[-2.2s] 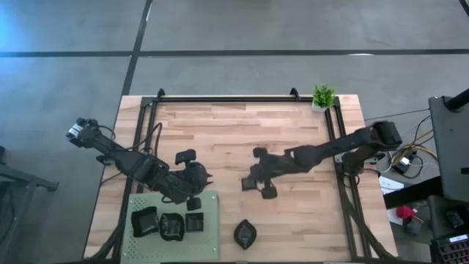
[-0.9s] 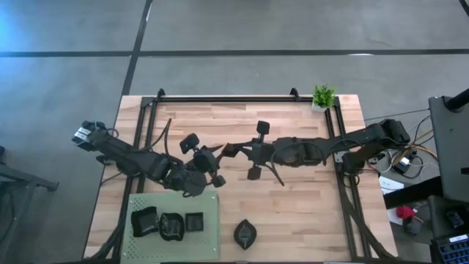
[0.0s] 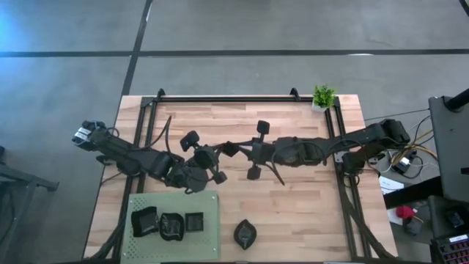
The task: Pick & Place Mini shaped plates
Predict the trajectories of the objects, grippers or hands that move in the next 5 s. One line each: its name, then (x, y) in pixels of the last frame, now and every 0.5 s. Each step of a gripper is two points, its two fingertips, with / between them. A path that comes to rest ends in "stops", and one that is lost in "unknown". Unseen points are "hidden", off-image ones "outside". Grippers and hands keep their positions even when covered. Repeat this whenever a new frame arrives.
small square black plate: (229, 150) (228, 153) (215, 172) (198, 210) (196, 221) stops
robot's left gripper: (224, 144)/(224, 144) (223, 144)/(223, 144) (213, 164)/(213, 164) (198, 204)/(198, 204) (195, 216)/(195, 216) (191, 213)/(191, 213) (192, 212)/(192, 215) (196, 203)/(196, 207) (207, 191)/(207, 195) stops
robot's right gripper: (234, 145)/(234, 144) (234, 152)/(236, 144) (250, 167)/(251, 156) (256, 167)/(256, 157) (256, 167)/(257, 157) (256, 167)/(257, 157) (256, 167)/(257, 157) (263, 184)/(261, 175) (265, 203)/(262, 196) (259, 217)/(256, 211) (250, 220)/(247, 214)

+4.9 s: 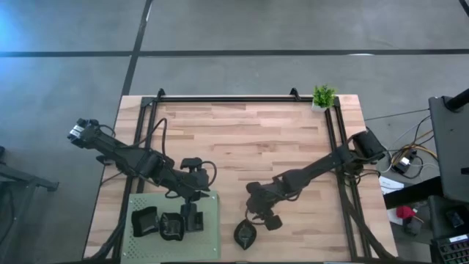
leaf-shaped black plate: (245, 234) (245, 234) (245, 234) (244, 233) (244, 232) (246, 199) (244, 174) (243, 169) stops
robot's left gripper: (209, 191)/(208, 195) (209, 191)/(209, 195) (210, 191)/(209, 195) (210, 191)/(209, 195) (210, 191)/(209, 195) (215, 192)/(214, 196) (230, 166)/(230, 171) (237, 161)/(238, 165) (235, 158)/(236, 162) stops
robot's right gripper: (253, 218)/(250, 212) (242, 222)/(239, 217) (242, 222)/(239, 217) (244, 222)/(242, 218) (243, 220)/(243, 220) (252, 197)/(252, 197) (254, 160)/(254, 160) (252, 158)/(252, 158) stops

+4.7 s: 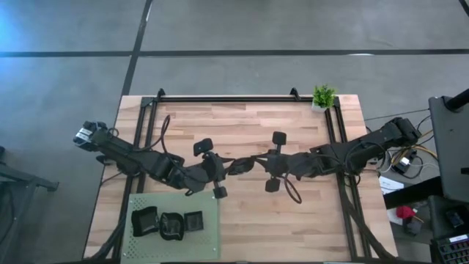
leaf-shaped black plate: (241, 166) (241, 168) (240, 169) (237, 168) (216, 175) (186, 198) (171, 213) (170, 222) (170, 228) stops
robot's left gripper: (234, 159)/(236, 163) (235, 160)/(235, 161) (235, 161)/(235, 161) (234, 160)/(234, 160) (217, 157)/(217, 157) (187, 189)/(187, 189) (174, 205)/(174, 205) (176, 213)/(176, 213) (178, 217)/(178, 217) stops
robot's right gripper: (251, 157)/(251, 157) (251, 157)/(251, 157) (251, 159)/(252, 156) (251, 166)/(252, 158) (254, 176)/(254, 167) stops

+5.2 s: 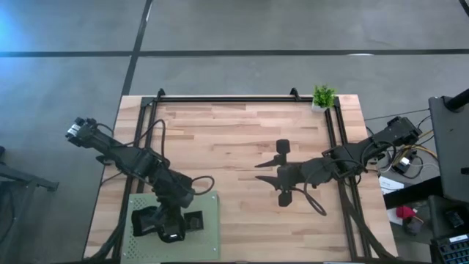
robot's right gripper: (256, 176)/(256, 167) (256, 176)/(256, 167) (256, 175)/(256, 167) (256, 176)/(256, 167) (257, 180)/(256, 177) (261, 194)/(261, 194) stops

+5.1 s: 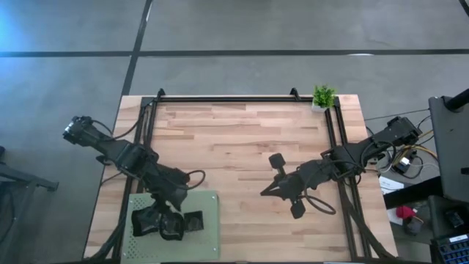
robot's left gripper: (178, 212)/(174, 218) (190, 197)/(189, 198) (184, 184)/(184, 184) (175, 179)/(175, 179) (168, 175)/(168, 175) (159, 170)/(159, 170) (151, 167)/(151, 167) (156, 171)/(156, 171) (157, 171)/(157, 171) (169, 179)/(169, 179) (179, 180)/(179, 180)
robot's right gripper: (261, 194)/(261, 194) (261, 194)/(261, 194) (261, 194)/(261, 194) (264, 192)/(264, 192) (284, 182)/(284, 182) (301, 174)/(301, 174) (315, 168)/(315, 168) (327, 162)/(327, 162) (331, 160)/(331, 160) (315, 171)/(315, 171) (303, 171)/(303, 171)

